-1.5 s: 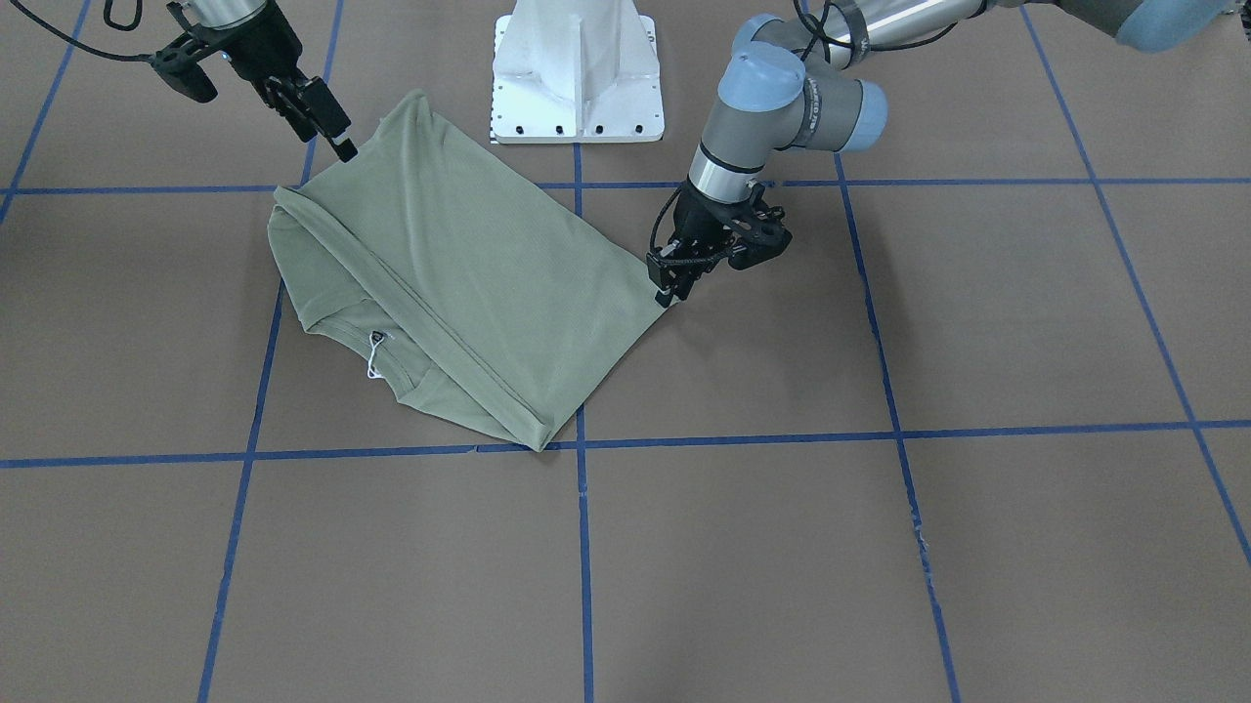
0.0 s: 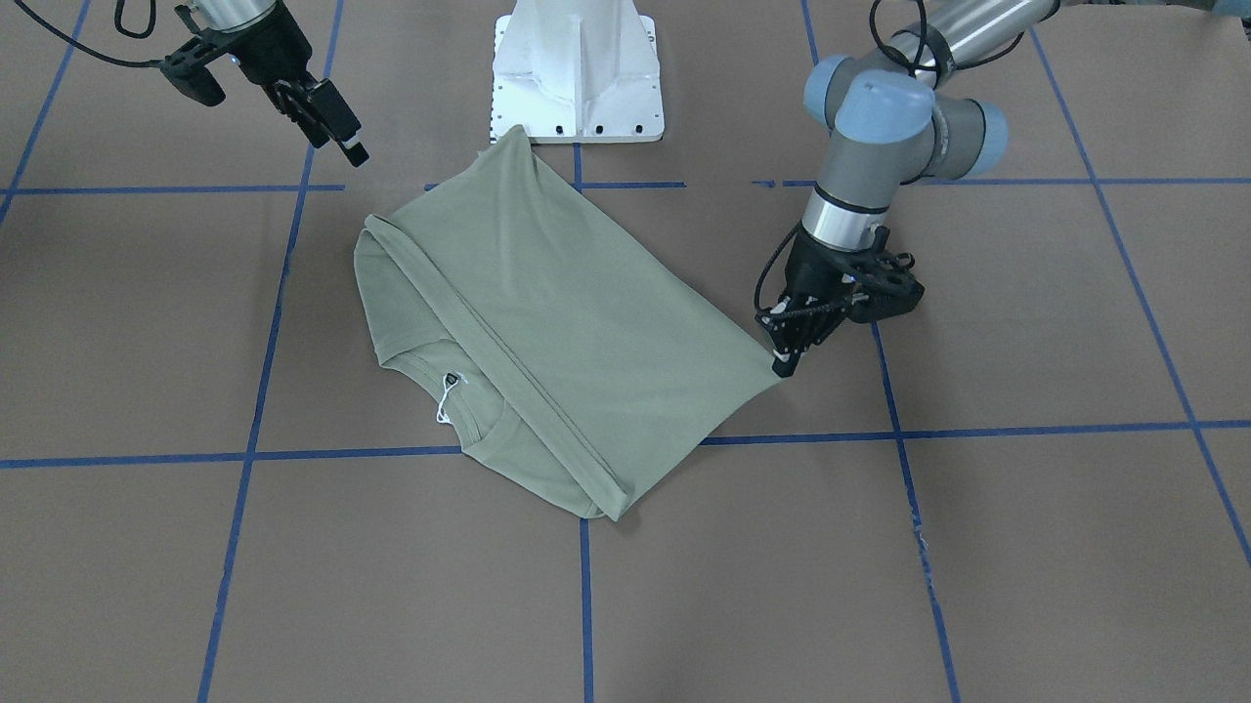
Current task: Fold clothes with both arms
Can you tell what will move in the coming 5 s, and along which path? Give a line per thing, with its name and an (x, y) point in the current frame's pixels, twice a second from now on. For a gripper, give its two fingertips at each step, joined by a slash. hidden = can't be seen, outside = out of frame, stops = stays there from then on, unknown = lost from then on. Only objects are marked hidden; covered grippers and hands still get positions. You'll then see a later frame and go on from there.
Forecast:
green T-shirt: (549, 330) (572, 368) (595, 406) (606, 424) stops
robot's left gripper: (784, 384)/(783, 385) (786, 556)/(785, 557) (770, 594)/(760, 597) (803, 480)/(769, 483) (814, 461)/(780, 464) stops
robot's right gripper: (362, 165)/(326, 147) (360, 168)/(324, 151) (386, 182)/(350, 166) (500, 229)/(453, 207) (544, 219)/(480, 224) (543, 220)/(506, 231) (537, 222)/(517, 228) (521, 236)/(521, 236) (491, 233)/(491, 233) (472, 222)/(472, 222) (472, 218)/(464, 220)

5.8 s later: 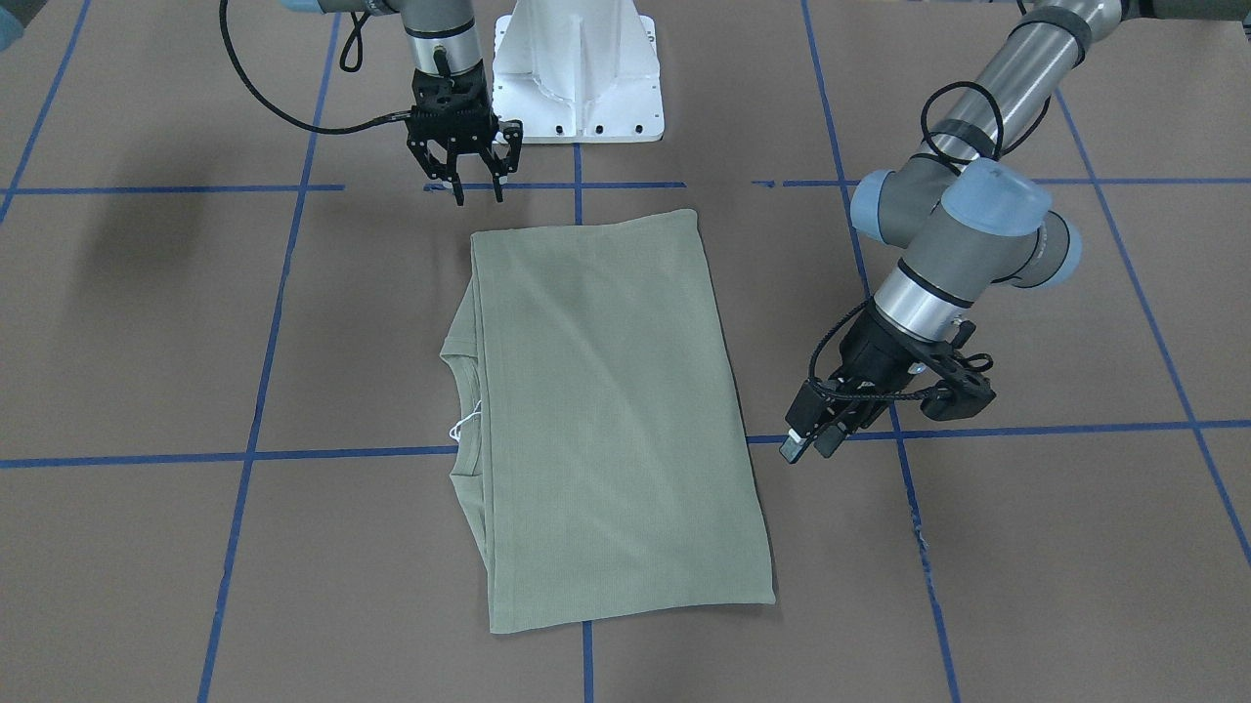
robot's left gripper: (819, 454)/(786, 459) (819, 454)/(786, 459) (817, 453)/(785, 457) (812, 447)/(780, 451) (801, 411)/(770, 416) (803, 397)/(772, 401) (814, 388)/(783, 392) (826, 373)/(797, 377) (772, 302)/(748, 308) (730, 254)/(708, 262) (709, 230)/(687, 240)
robot's right gripper: (498, 203)/(464, 204) (500, 235)/(465, 222) (510, 257)/(467, 231) (518, 274)/(478, 247) (517, 278)/(479, 249) (515, 276)/(483, 251) (503, 267)/(498, 263) (506, 261)/(504, 259) (503, 253)/(500, 250) stops

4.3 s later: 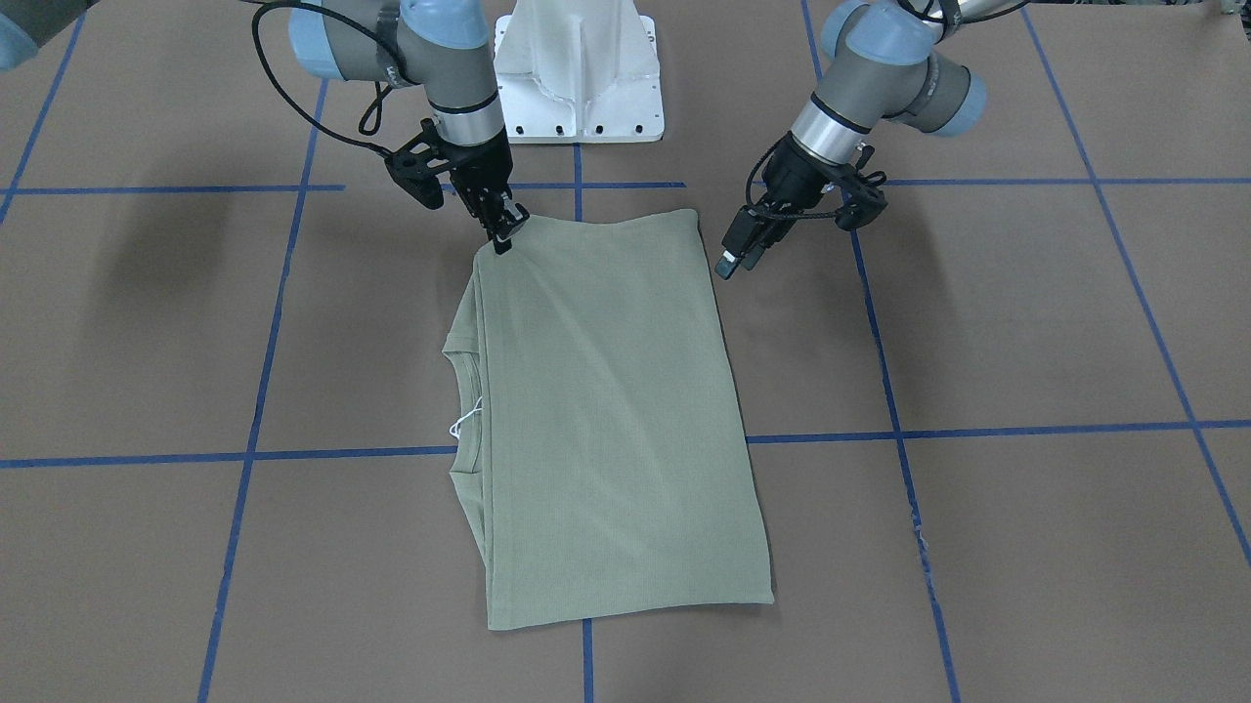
green T-shirt: (606, 422) (606, 422) (606, 422) (606, 421) (602, 413) (578, 364) (572, 371) (565, 379) (559, 387) (560, 392) (561, 397)
robot's left gripper: (744, 273)/(722, 280) (714, 235)/(693, 245) (707, 229)/(686, 239) (699, 231)/(684, 237) (687, 228)/(687, 228) (672, 187)/(671, 188) (656, 110)/(655, 110) (649, 204)/(648, 205) (682, 321)/(682, 321) (687, 386)/(686, 387) (687, 421)/(686, 422)
robot's right gripper: (502, 251)/(500, 249) (503, 250)/(500, 248) (503, 250)/(500, 248) (504, 250)/(501, 247) (503, 246)/(500, 244) (492, 189)/(489, 187) (459, 155)/(457, 152) (448, 229)/(446, 226) (455, 325)/(453, 322) (474, 378)/(472, 375) (468, 411)/(466, 408)

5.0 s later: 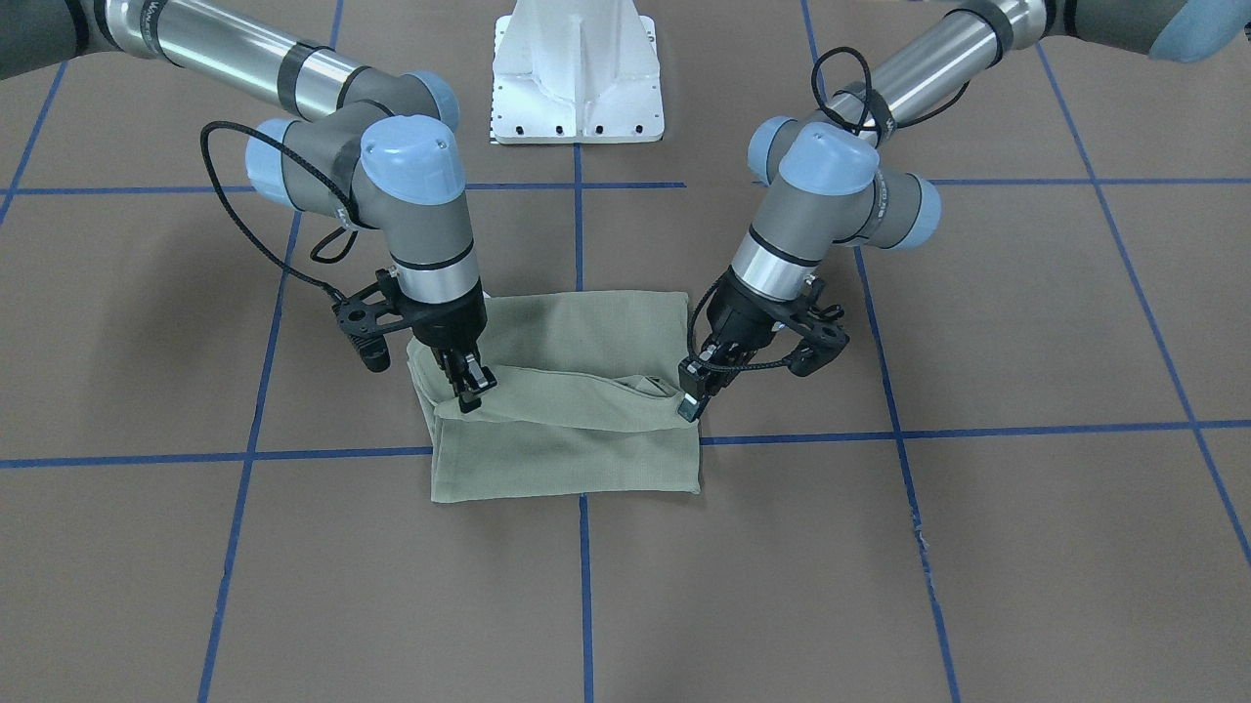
robot's left gripper: (687, 417)/(686, 417) (736, 485)/(724, 489) (798, 495)/(738, 511) (817, 463)/(753, 467) (957, 418)/(885, 403) (1200, 366)/(1117, 343) outside outside outside outside outside
robot's right gripper: (470, 407)/(468, 404) (456, 482)/(442, 471) (384, 553)/(324, 518) (333, 512)/(269, 481) (123, 474)/(47, 462) outside outside outside outside outside outside

